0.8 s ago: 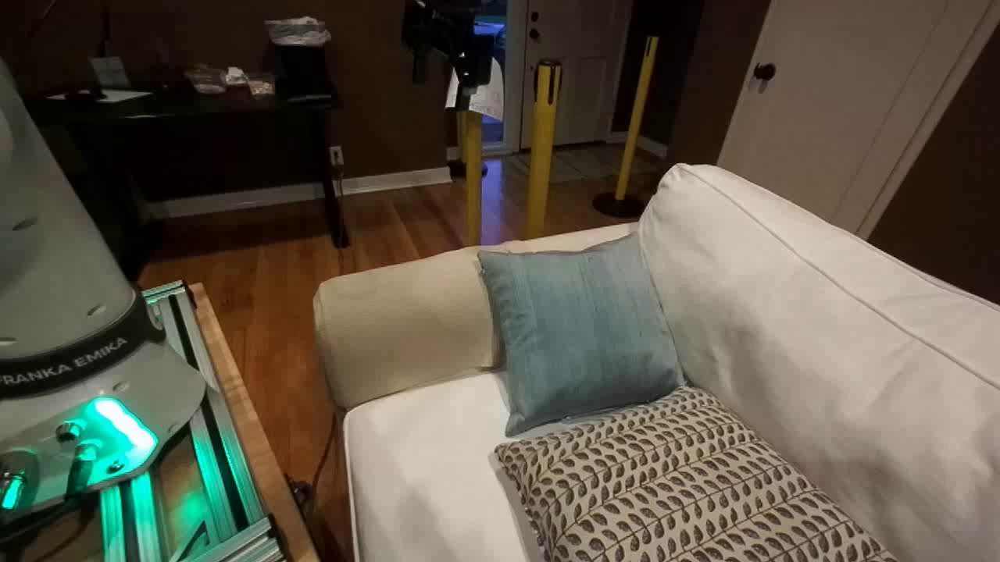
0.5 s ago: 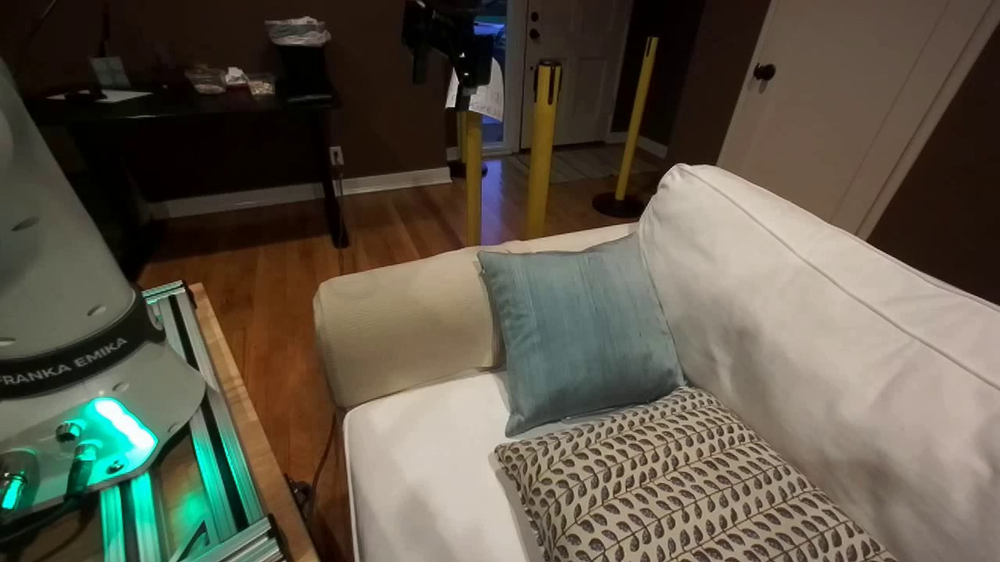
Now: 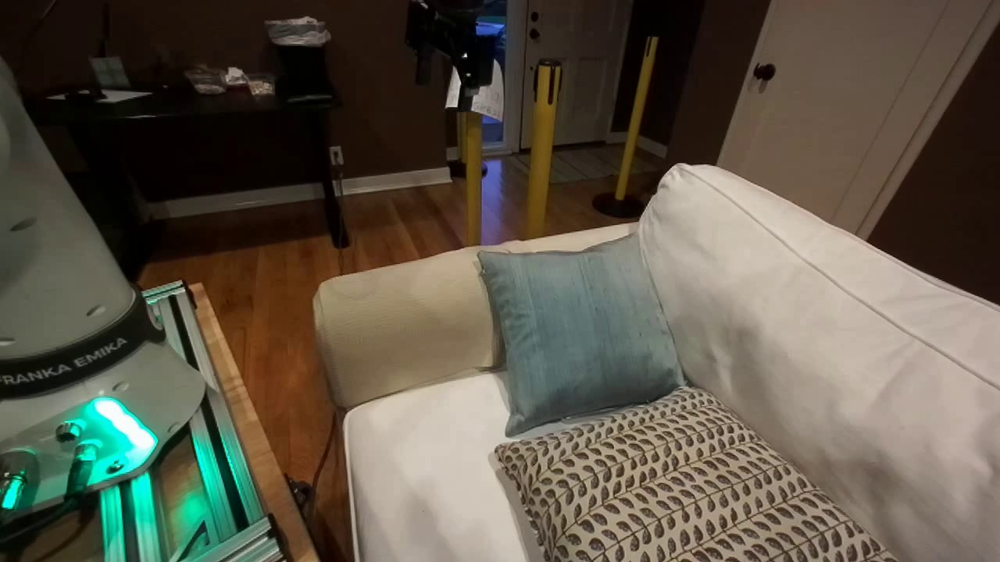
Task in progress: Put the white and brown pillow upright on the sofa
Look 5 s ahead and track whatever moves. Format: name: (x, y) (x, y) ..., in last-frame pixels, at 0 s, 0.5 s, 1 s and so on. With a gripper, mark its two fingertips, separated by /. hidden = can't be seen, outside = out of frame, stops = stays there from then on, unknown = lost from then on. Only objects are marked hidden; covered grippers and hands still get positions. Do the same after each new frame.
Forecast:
white and brown patterned pillow: (675, 503) (675, 503) (675, 503) (675, 503) (675, 503) (675, 503) (675, 503) (676, 504) (677, 503) (688, 500) (702, 492)
gripper: (466, 111)/(428, 87) (536, 168)/(509, 148) (599, 256)/(577, 234) (637, 333)/(615, 308) (656, 380)/(634, 355) (659, 383)/(637, 358) (660, 424)/(634, 398) (659, 447)/(646, 434) (653, 441)/(651, 439) (682, 428)/(681, 425) (713, 418)/(713, 414)

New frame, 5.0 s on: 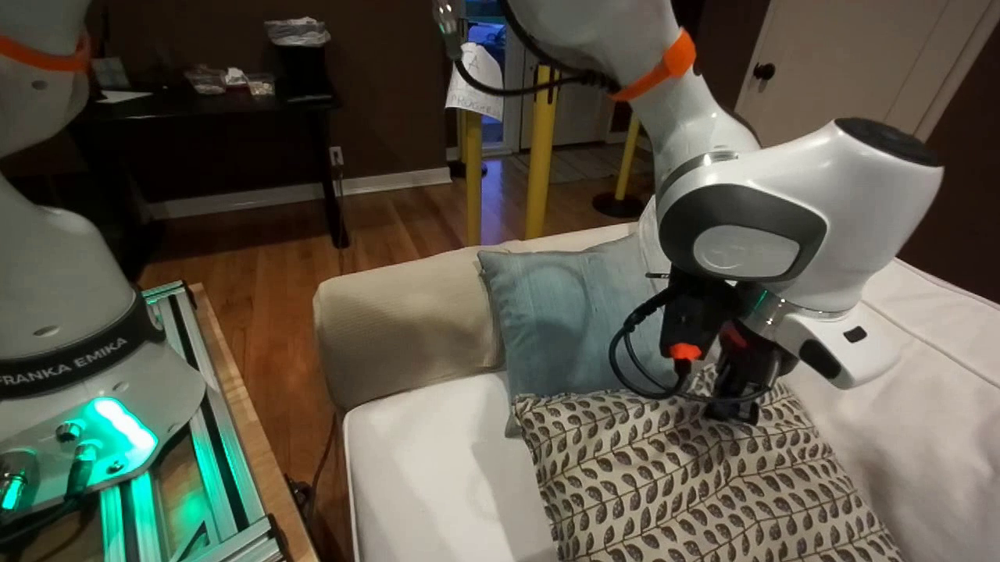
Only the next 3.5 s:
white and brown patterned pillow: (702, 492) (709, 437) (730, 368) (751, 384) (769, 397) stops
gripper: (713, 418)/(713, 414) (734, 348)/(736, 343) (731, 290)/(734, 286) (764, 305)/(769, 302) (767, 311)/(772, 308) (757, 306)/(788, 285) (673, 296)/(707, 252) (571, 311)/(588, 274)

